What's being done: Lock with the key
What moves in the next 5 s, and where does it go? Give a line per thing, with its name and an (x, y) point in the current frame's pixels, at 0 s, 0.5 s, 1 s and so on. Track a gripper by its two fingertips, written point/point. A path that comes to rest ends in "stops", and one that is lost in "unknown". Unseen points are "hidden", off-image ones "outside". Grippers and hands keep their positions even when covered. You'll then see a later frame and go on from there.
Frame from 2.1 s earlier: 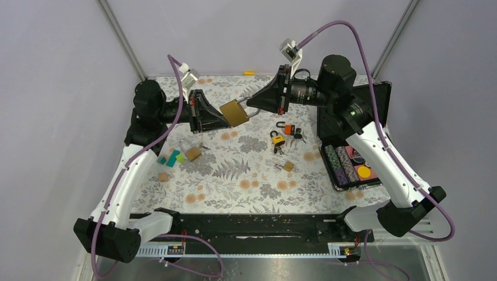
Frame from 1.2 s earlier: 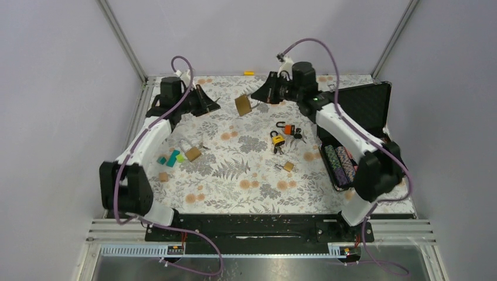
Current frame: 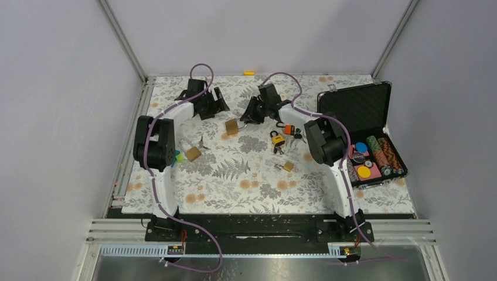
yellow padlock: (277, 139) (277, 139) (277, 139) (277, 139) (279, 139) (267, 119) (253, 91) (255, 87) (254, 87) stops
bunch of keys on ring: (279, 150) (279, 150) (279, 150) (279, 150) (279, 150) (266, 128) (250, 109) (249, 105) (249, 105) (247, 104) (241, 106)
robot's left gripper: (215, 115)/(229, 109) (200, 107)/(219, 101) (197, 120)/(216, 114) (200, 121)/(218, 115) (201, 121)/(219, 116) (209, 116)/(226, 113) (230, 99)/(246, 104) (236, 90)/(253, 93) (243, 87)/(256, 89) (256, 87)/(260, 88) (244, 90)/(248, 90)
robot's right gripper: (241, 120)/(245, 121) (256, 118)/(270, 122) (275, 141)/(292, 140) (270, 141)/(286, 137) (275, 142)/(284, 139) (260, 112)/(270, 113) (250, 89)/(260, 94) (252, 83)/(260, 90) (251, 82)/(258, 91) (253, 81)/(258, 91) (262, 70)/(273, 86)

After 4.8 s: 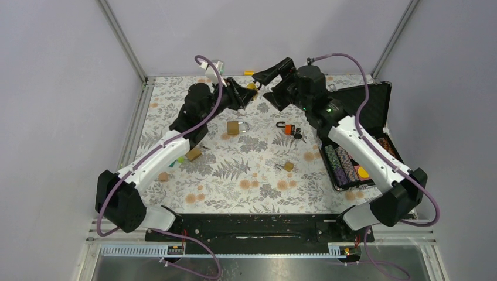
yellow padlock: (253, 87) (248, 94) (244, 102) (242, 102) (240, 102) (236, 102) (234, 101) (232, 102) (232, 97) (233, 94) (234, 92)
bunch of keys on ring: (243, 105) (238, 109) (233, 114) (230, 115) (227, 115) (223, 113) (222, 115) (226, 121) (229, 119) (230, 116) (231, 114)
robot's left gripper: (250, 90)/(255, 90) (247, 95)/(250, 98) (243, 100)/(243, 106) (242, 99)/(241, 105) (241, 99)/(239, 105) (239, 99)/(237, 105) (238, 100)/(236, 106) (238, 105)/(236, 111) (239, 97)/(238, 101) (238, 97)/(237, 101) (236, 93)/(239, 103)
robot's right gripper: (255, 75)/(265, 93) (258, 81)/(266, 84) (259, 94)/(262, 88) (259, 99)/(259, 97) (256, 100)/(256, 100) (249, 102)/(249, 102) (244, 100)/(244, 100) (236, 94)/(236, 94) (234, 90)/(236, 85) (230, 85)/(230, 84) (235, 81)/(235, 81)

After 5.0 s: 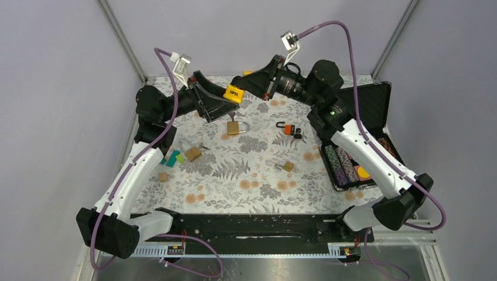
yellow padlock: (235, 92) (240, 86) (242, 79) (243, 75) (242, 75) (255, 73) (270, 79) (248, 134) (228, 159) (223, 167) (222, 170)
bunch of keys on ring: (231, 114) (236, 107) (236, 99) (237, 95) (239, 93) (239, 102) (239, 119) (234, 159) (228, 174) (229, 179) (230, 181)
robot's left gripper: (236, 94)/(239, 104) (237, 93)/(237, 98) (240, 91)/(238, 93) (238, 88)/(237, 89) (238, 88)/(238, 88) (240, 91)/(240, 92) (238, 117)/(238, 117) (232, 154)/(233, 154) (223, 173)/(224, 173) (207, 173)/(221, 169) (203, 156)/(223, 150)
robot's right gripper: (235, 80)/(235, 80) (244, 74)/(244, 74) (248, 65)/(248, 65) (248, 63)/(248, 63) (247, 64)/(247, 64) (255, 66)/(255, 66) (277, 67)/(277, 67) (247, 131)/(247, 131) (227, 153)/(227, 153) (225, 157)/(236, 158) (269, 143)/(287, 144)

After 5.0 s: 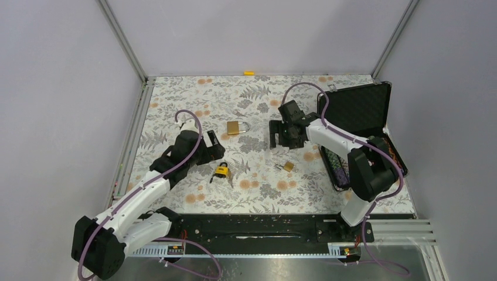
small brass padlock: (287, 166) (287, 166) (287, 166) (287, 166) (284, 162) (272, 146) (258, 133) (254, 134) (257, 135) (262, 136) (266, 133)
robot's left gripper: (203, 155)/(224, 149) (203, 150)/(223, 144) (202, 150)/(222, 143) (201, 149)/(221, 143) (203, 149)/(222, 143) (215, 144)/(232, 142) (225, 135)/(242, 141) (239, 130)/(257, 147) (250, 130)/(262, 140) (260, 137)/(264, 141) (265, 133)/(267, 135)
robot's right gripper: (271, 148)/(290, 148) (278, 162)/(295, 160) (277, 171)/(287, 165) (278, 167)/(283, 164) (279, 165)/(279, 165) (268, 139)/(268, 139) (258, 120)/(258, 120) (253, 124)/(253, 124) (261, 125)/(261, 125) (264, 131)/(264, 131) (272, 131)/(273, 132)

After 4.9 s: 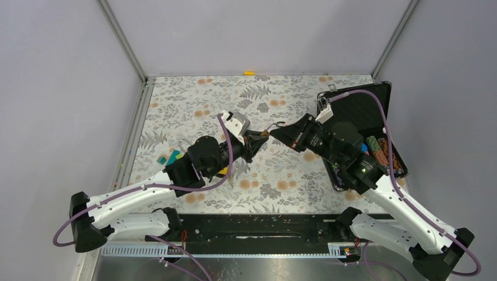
small brass padlock: (266, 133) (266, 136) (269, 149) (271, 153) (274, 152) (275, 144) (273, 137) (268, 148) (266, 150) (266, 149) (271, 145)
robot's left gripper: (265, 134)/(267, 135) (265, 137)/(266, 139) (270, 149)/(270, 152) (270, 155)/(271, 157) (276, 154)/(276, 156) (277, 145)/(277, 147) (277, 136)/(277, 138) (256, 139)/(262, 156) (256, 145)/(262, 159) (258, 155)/(258, 156) (252, 155)/(252, 155)
robot's right gripper: (271, 131)/(272, 132) (276, 141)/(284, 135) (277, 146)/(282, 139) (280, 150)/(280, 150) (281, 147)/(281, 147) (278, 139)/(278, 139) (278, 130)/(278, 130) (275, 141)/(275, 141) (273, 143)/(273, 143) (273, 142)/(273, 142) (281, 139)/(281, 139)

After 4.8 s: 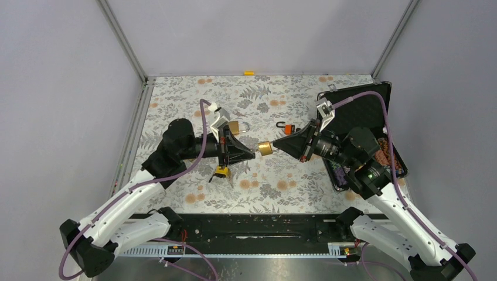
small brass padlock: (266, 148) (280, 138) (281, 154) (277, 164) stops
orange padlock with keys: (290, 130) (290, 130) (290, 130) (290, 130) (290, 130) hidden (290, 130) (290, 130) (289, 130) (287, 124) (285, 119)
robot's left gripper: (255, 154)/(255, 155) (258, 153)/(258, 153) (274, 178)/(275, 178) (273, 176)/(276, 177) (260, 159)/(269, 161) (247, 154)/(263, 158) (242, 157)/(260, 162) (234, 156)/(253, 161) (233, 156)/(252, 160) (231, 155)/(250, 159) (237, 142)/(256, 147)
robot's right gripper: (274, 141)/(274, 141) (287, 133)/(287, 133) (286, 150)/(286, 150) (282, 158)/(282, 158) (285, 161)/(296, 168) (280, 130)/(298, 128) (286, 138)/(296, 125) (286, 133)/(294, 120) (287, 139)/(293, 130) (284, 137)/(290, 130) (274, 108)/(282, 108)

